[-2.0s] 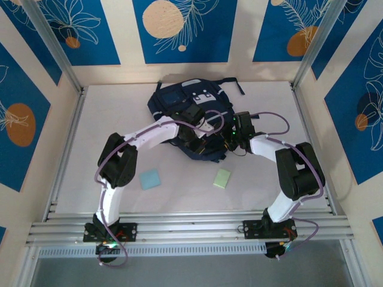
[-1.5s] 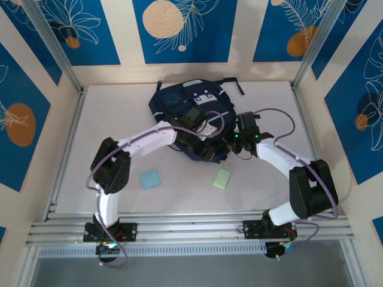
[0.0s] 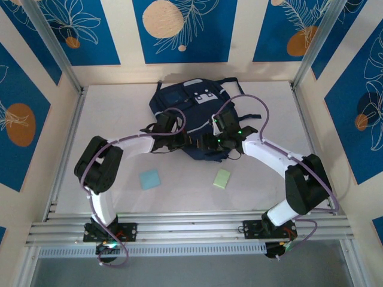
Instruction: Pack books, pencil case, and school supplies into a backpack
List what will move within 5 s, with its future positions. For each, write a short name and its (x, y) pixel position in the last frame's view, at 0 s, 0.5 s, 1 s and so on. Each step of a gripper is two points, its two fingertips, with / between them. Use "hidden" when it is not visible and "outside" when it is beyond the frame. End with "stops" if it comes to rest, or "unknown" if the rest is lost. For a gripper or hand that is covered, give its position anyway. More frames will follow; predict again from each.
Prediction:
left gripper: (193, 141)/(193, 143) (191, 134)/(192, 137) (191, 128)/(193, 132) (191, 133)/(193, 136) (195, 140)/(196, 142) (195, 139)/(196, 142) (190, 144)/(191, 146) (190, 140)/(191, 142) (187, 136)/(188, 139) (186, 132)/(187, 135) (184, 132)/(185, 135)
right gripper: (198, 142)/(198, 146) (200, 144)/(200, 147) (199, 144)/(200, 148) (202, 145)/(202, 149) (196, 148)/(197, 152) (193, 147)/(194, 151) (192, 147)/(193, 151) stops

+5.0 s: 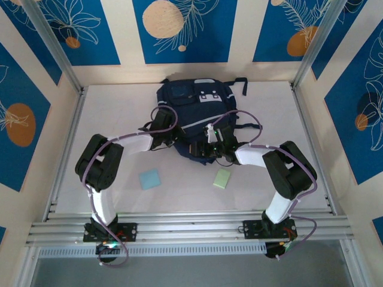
navy blue backpack: (197, 117) (202, 116) (203, 115) (203, 115) (202, 116) (202, 116) (197, 116) (186, 115) stops
left gripper: (184, 132)/(185, 135) (185, 126)/(186, 128) (186, 122)/(187, 124) (186, 120)/(188, 122) (184, 120)/(186, 122) (183, 119)/(185, 122) (175, 118)/(177, 121) (163, 98)/(165, 101) (165, 122)/(166, 124) (167, 127)/(168, 129) (168, 131)/(170, 133)
right gripper: (190, 149)/(190, 152) (192, 148)/(193, 151) (193, 144)/(194, 148) (196, 140)/(197, 144) (207, 140)/(208, 144) (219, 141)/(220, 144) (220, 139)/(221, 142) (184, 142)/(186, 146) (172, 138)/(174, 142) (187, 140)/(189, 144) (203, 139)/(204, 143)

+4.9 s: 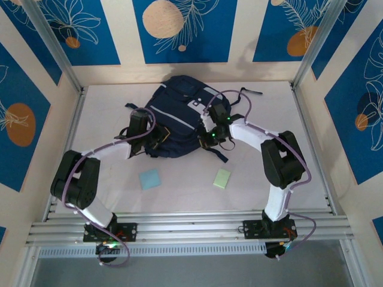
navy blue backpack: (184, 117) (184, 119) (185, 120) (189, 120) (191, 119) (193, 119) (193, 119) (193, 120) (190, 120) (181, 121) (178, 122)
left gripper: (168, 131)/(170, 133) (169, 132)/(171, 134) (171, 132)/(173, 134) (176, 134)/(178, 137) (179, 135)/(180, 138) (181, 135)/(183, 138) (182, 136)/(183, 139) (181, 136)/(183, 139) (179, 136)/(180, 139) (185, 142)/(185, 146) (194, 138)/(193, 141)
right gripper: (199, 142)/(201, 146) (213, 130)/(214, 134) (209, 129)/(210, 133) (200, 127)/(199, 131) (194, 128)/(193, 131) (192, 132)/(191, 135) (200, 128)/(199, 131) (208, 125)/(207, 128) (204, 124)/(203, 128) (201, 121)/(199, 124) (198, 121)/(196, 124)

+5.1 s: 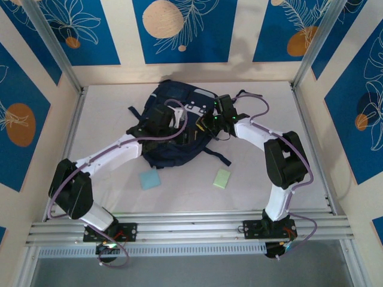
navy blue backpack: (178, 122) (177, 122) (179, 117) (177, 114) stops
left gripper: (196, 136)/(195, 140) (201, 144)/(200, 148) (199, 142)/(198, 145) (195, 140)/(194, 143) (187, 139)/(186, 142) (185, 140)/(184, 143) (184, 141)/(182, 144) (182, 143)/(181, 146) (181, 146)/(180, 149) (184, 143)/(183, 146) (186, 145)/(185, 149)
right gripper: (197, 121)/(196, 124) (199, 124)/(197, 128) (201, 128)/(200, 132) (199, 126)/(197, 129) (194, 112)/(192, 115) (192, 115)/(190, 118) (190, 117)/(188, 121) stops

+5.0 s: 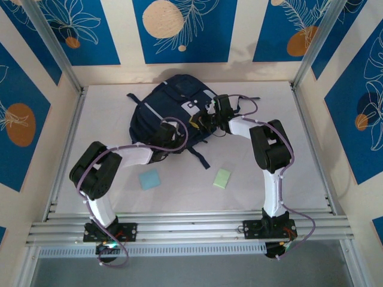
navy blue backpack: (175, 114) (175, 115) (173, 118) (174, 117) (174, 117) (176, 117) (180, 118) (187, 119) (190, 128) stops
left gripper: (186, 145)/(185, 149) (194, 141)/(193, 145) (195, 135)/(194, 139) (191, 140)/(190, 143) (188, 145)/(186, 147) (181, 147)/(179, 149) (169, 144)/(168, 147) (178, 146)/(176, 149) (201, 151)/(200, 154) (206, 152)/(205, 155) (197, 149)/(195, 152)
right gripper: (191, 118)/(189, 122) (191, 119)/(190, 123) (193, 124)/(192, 128) (192, 124)/(190, 127) (190, 123)/(188, 127) (189, 123)/(188, 127) (190, 123)/(188, 127) (197, 122)/(196, 126) (207, 127)/(205, 130) (208, 133)/(206, 136) (209, 135)/(207, 139)

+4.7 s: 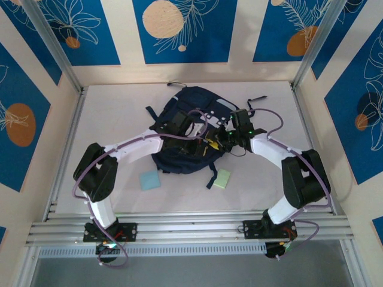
navy blue backpack: (192, 130) (193, 129) (192, 128) (185, 126) (182, 122) (183, 122) (184, 123) (185, 126) (188, 128) (193, 128) (194, 125)
left gripper: (206, 152)/(205, 155) (191, 147)/(189, 150) (185, 145)/(184, 149) (198, 152)/(197, 156) (195, 153)/(194, 156) (194, 153)/(193, 156) (186, 151)/(184, 154) (169, 146)/(167, 149) (171, 146)/(169, 150) (193, 152)/(192, 155) (201, 149)/(199, 153)
right gripper: (207, 135)/(205, 139) (211, 135)/(209, 139) (210, 136)/(208, 140) (198, 136)/(197, 140) (195, 136)/(194, 139) (196, 136)/(194, 139) (197, 135)/(195, 138) (200, 133)/(199, 137) (209, 126)/(207, 129) (221, 112)/(219, 116) (219, 123)/(217, 126)

